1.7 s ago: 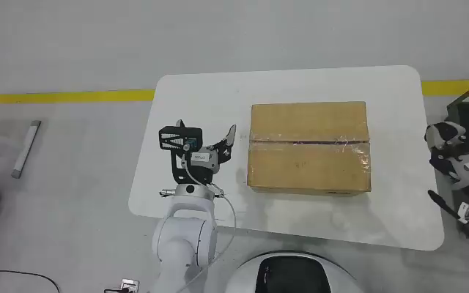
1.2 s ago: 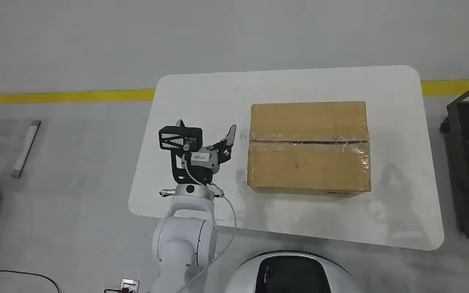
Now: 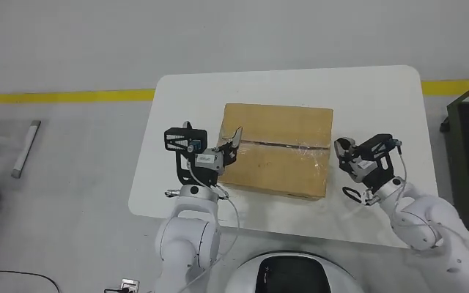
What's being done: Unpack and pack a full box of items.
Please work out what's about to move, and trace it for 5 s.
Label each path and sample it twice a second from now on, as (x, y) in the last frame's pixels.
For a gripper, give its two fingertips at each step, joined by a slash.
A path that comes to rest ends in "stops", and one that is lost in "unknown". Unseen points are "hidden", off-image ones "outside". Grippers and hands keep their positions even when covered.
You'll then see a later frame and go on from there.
robot's left gripper: (185, 125)/(244, 130) (255, 123)/(309, 156) (273, 125)/(325, 162) (286, 128)/(330, 158) (300, 139)/(324, 155) (308, 144)/(308, 145) (279, 121)/(279, 122) (212, 94)/(212, 95) (151, 94)/(152, 94) (116, 103)/(131, 104) (78, 115)/(139, 113)
robot's right gripper: (333, 142)/(333, 142) (390, 143)/(390, 143) (393, 145)/(393, 145) (399, 148)/(400, 148) (398, 151)/(399, 151) (398, 151)/(398, 151) (391, 140)/(392, 140) (383, 145)/(384, 144) (372, 141)/(372, 141) (332, 149)/(332, 149) (326, 150)/(326, 149)

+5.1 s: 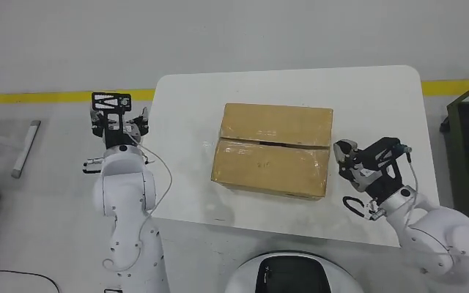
cardboard box: (273, 151) (273, 151) (273, 148) (274, 146) (278, 155) (285, 163) (286, 155) stops
robot's left gripper: (88, 109)/(149, 111) (242, 108)/(283, 144) (261, 107)/(289, 146) (269, 102)/(286, 136) (289, 124)/(290, 124) (294, 107)/(305, 130) (293, 57)/(314, 102) (277, 62)/(309, 103) (212, 97)/(262, 127) (176, 107)/(232, 126) (176, 107)/(232, 126)
robot's right gripper: (332, 145)/(332, 145) (391, 143)/(391, 143) (402, 149)/(402, 149) (404, 149)/(404, 149) (402, 147)/(402, 147) (404, 143)/(405, 143) (418, 146)/(418, 146) (395, 155)/(396, 154) (366, 199)/(380, 166) (359, 183)/(357, 161) (336, 178)/(339, 165)

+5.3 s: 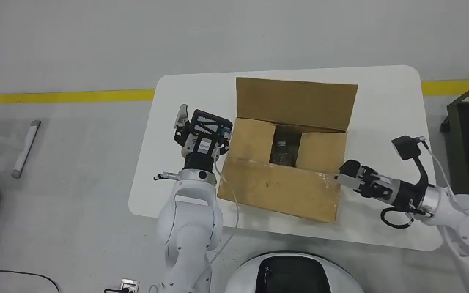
cardboard box: (286, 152) (287, 155) (287, 141) (285, 141) (284, 144) (284, 144) (284, 144) (284, 144) (284, 144) (282, 143) (279, 142)
robot's left gripper: (176, 107)/(232, 126) (176, 107)/(232, 126) (176, 108)/(233, 126) (222, 114)/(264, 150) (236, 118)/(269, 161) (245, 119)/(275, 166) (226, 110)/(264, 153) (217, 112)/(259, 152) (218, 114)/(259, 153) (214, 112)/(257, 150) (234, 119)/(268, 163)
robot's right gripper: (337, 181)/(341, 168) (327, 193)/(330, 185) (343, 166)/(344, 165) (346, 169)/(347, 169) (349, 170)/(354, 160) (384, 140)/(386, 137) (371, 157)/(372, 150) (343, 164)/(347, 156) (335, 176)/(337, 170) (332, 177)/(332, 176) (331, 175)/(332, 174)

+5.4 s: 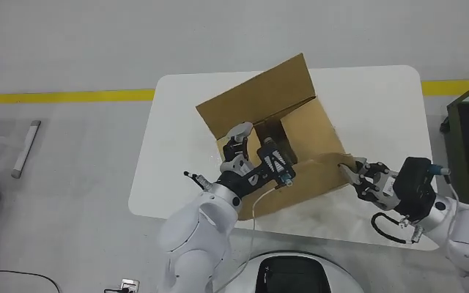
cardboard box: (278, 141) (278, 141) (279, 145) (282, 153) (280, 159) (273, 162) (267, 165) (270, 165) (272, 166) stops
robot's left gripper: (240, 120)/(272, 167) (255, 123)/(285, 174) (273, 138)/(301, 192) (286, 158)/(312, 213) (259, 139)/(295, 185) (253, 135)/(295, 177) (251, 136)/(292, 176) (234, 138)/(265, 169) (234, 139)/(243, 147) (241, 131)/(244, 133) (196, 103)/(237, 134)
robot's right gripper: (338, 164)/(338, 163) (335, 165)/(347, 148) (384, 157)/(405, 127) (348, 181)/(351, 172) (350, 183)/(350, 182) (351, 166)/(351, 166) (326, 196)/(326, 196) (357, 174)/(357, 174) (340, 167)/(340, 167) (321, 173)/(321, 173) (318, 171)/(318, 170)

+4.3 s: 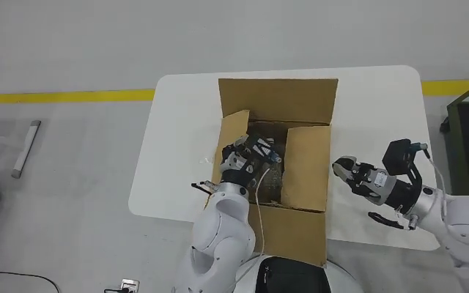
cardboard box: (273, 166) (274, 167) (274, 167) (274, 167) (274, 167) (274, 167) (274, 167) (277, 168) (281, 169) (284, 168) (288, 168)
clear plastic bottle: (273, 166) (275, 167) (278, 167) (278, 168) (278, 168) (278, 168) (278, 168) (280, 169) (282, 170) stops
green-handled adjustable wrench: (251, 166) (253, 166) (256, 166) (256, 166) (256, 166) (256, 166) (256, 166) (257, 168) (259, 170) (262, 173) (262, 173)
robot's left gripper: (242, 137)/(242, 137) (216, 114)/(248, 137) (176, 90)/(216, 126) (171, 106)/(205, 138) (174, 96)/(220, 128) (273, 142)/(323, 179) (278, 154)/(327, 185) (277, 173)/(319, 173) (296, 183)/(337, 182) (311, 170)/(356, 173) (360, 176)/(427, 203)
robot's right gripper: (331, 166)/(331, 165) (316, 173)/(316, 172) (318, 170)/(318, 170) (325, 163)/(325, 163) (363, 135)/(363, 135) (414, 148)/(415, 147) (396, 165)/(396, 165) (367, 173)/(367, 173) (365, 170)/(368, 168) (377, 164)/(395, 156) outside

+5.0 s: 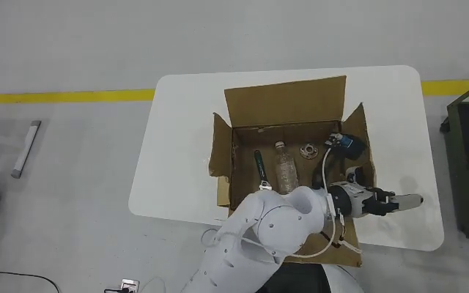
cardboard box: (288, 168) (292, 168) (292, 168) (292, 168) (292, 168) (292, 168) (292, 168) (294, 168) (296, 167) (307, 165) (321, 162)
green-handled adjustable wrench: (262, 173) (262, 173) (262, 173) (262, 173) (262, 173) (261, 173) (261, 173) (262, 173) (263, 173) (271, 170) (281, 167)
round metal flange: (309, 151) (309, 151) (309, 151) (309, 151) (309, 151) (308, 151) (308, 152) (309, 151) (310, 150) (318, 148) (329, 145)
robot's left gripper: (360, 176)/(427, 203) (372, 176)/(439, 215) (362, 177)/(424, 215) (359, 175)/(420, 211) (343, 158)/(402, 193) (268, 146)/(314, 170) (265, 154)/(309, 175) (266, 163)/(309, 179) (274, 165)/(292, 171) (289, 146)/(310, 153) (266, 112)/(292, 118)
robot's right gripper: outside outside (424, 146)/(425, 147) (397, 153)/(400, 154) (387, 156)/(387, 156) (390, 153)/(390, 153) (388, 154)/(388, 154) (387, 156)/(387, 156) (390, 153)/(390, 153) (416, 138)/(416, 138) (432, 139)/(432, 139)

